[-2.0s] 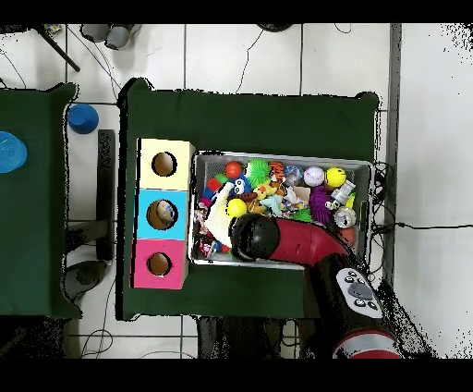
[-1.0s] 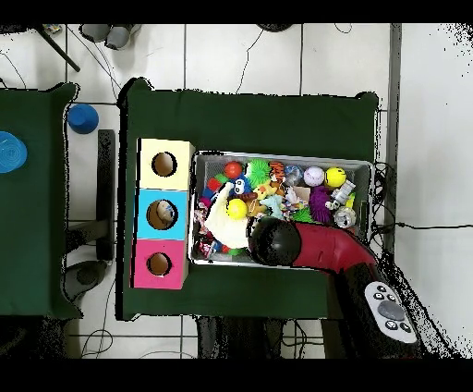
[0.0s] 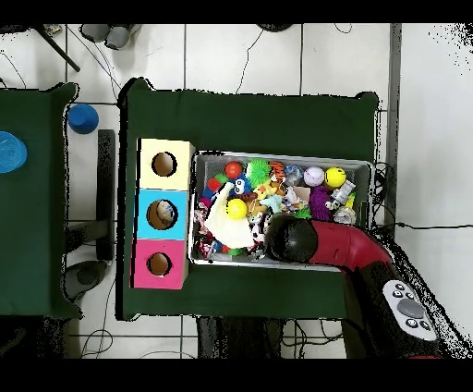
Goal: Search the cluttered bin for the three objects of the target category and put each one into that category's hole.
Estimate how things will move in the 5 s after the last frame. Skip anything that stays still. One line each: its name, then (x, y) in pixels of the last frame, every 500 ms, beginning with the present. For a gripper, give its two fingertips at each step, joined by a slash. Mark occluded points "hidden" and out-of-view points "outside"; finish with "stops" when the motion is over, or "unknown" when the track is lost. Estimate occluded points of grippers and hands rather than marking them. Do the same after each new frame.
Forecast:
gripper: (272, 222)/(284, 224) (280, 216)/(293, 219) (291, 205)/(305, 208) (288, 195)/(302, 197) (277, 186)/(290, 188) (281, 189)/(295, 191) (301, 190)/(314, 193) (301, 189)/(314, 192) (290, 185)/(303, 188) (292, 183)/(305, 187) (298, 182)/(311, 187)

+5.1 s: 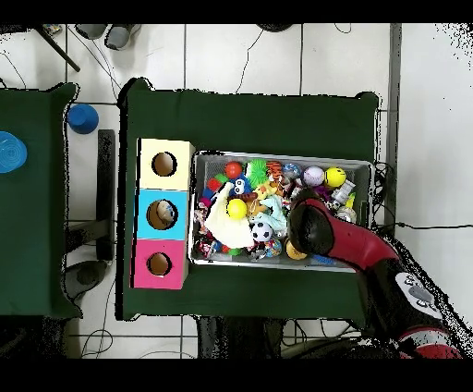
gripper: (299, 182)/(312, 187) (302, 174)/(315, 179) (298, 163)/(310, 169) (289, 160)/(302, 166) (286, 162)/(299, 168) (286, 162)/(299, 168) (286, 167)/(298, 172) (289, 171)/(302, 177) (292, 175)/(304, 180) stops

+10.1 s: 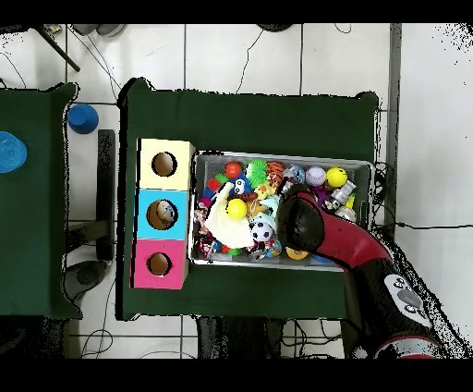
blue and silver crumpled ball: (295, 175) (296, 173) (291, 178) (278, 188) (275, 191) (273, 193) (259, 200) (241, 206) (231, 210) (216, 214) (206, 217)
colorful patterned crumpled wrapper: hidden hidden hidden (295, 200) (297, 189) (296, 176) stops
gripper: (298, 181)/(298, 181) (301, 179)/(301, 179) (296, 185)/(296, 185) (283, 194)/(283, 194) (282, 196)/(282, 196) (279, 196)/(279, 196) (265, 205)/(265, 205) (249, 213)/(249, 213) (238, 215)/(238, 215) (224, 217)/(224, 217) (210, 222)/(210, 222)

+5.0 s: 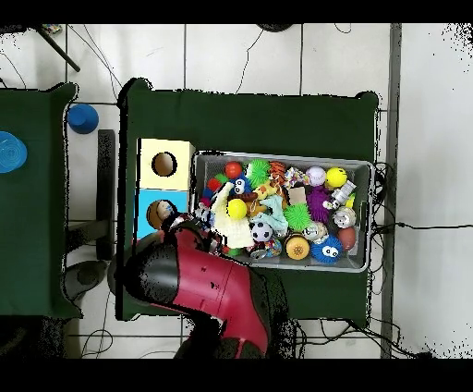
blue and silver crumpled ball: (205, 217) (197, 222) (186, 229) (174, 230) (167, 228) (163, 227) (165, 227) (166, 223) (165, 217) stops
gripper: (209, 223)/(209, 223) (203, 226)/(203, 226) (192, 230)/(192, 230) (180, 232)/(180, 232) (167, 228)/(167, 228) (165, 228)/(165, 228) (168, 228)/(168, 228) (167, 225)/(167, 225) (166, 220)/(166, 220) (167, 216)/(167, 216) (163, 212)/(175, 221)

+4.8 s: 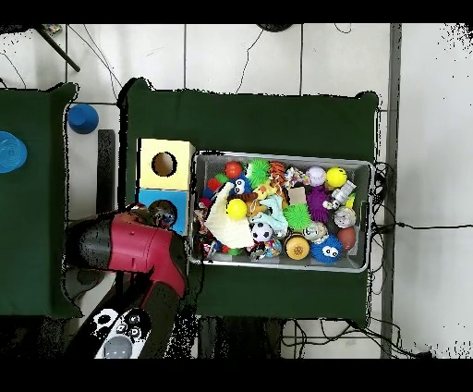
gripper: (167, 214)/(169, 216) (164, 213)/(176, 222) (162, 210)/(174, 219) (172, 194)/(185, 205) (205, 187)/(217, 200) (219, 191)/(231, 203) (220, 195)/(232, 205) (222, 194)/(235, 205) (224, 185)/(237, 195) (224, 183)/(236, 191) (219, 185)/(231, 193)

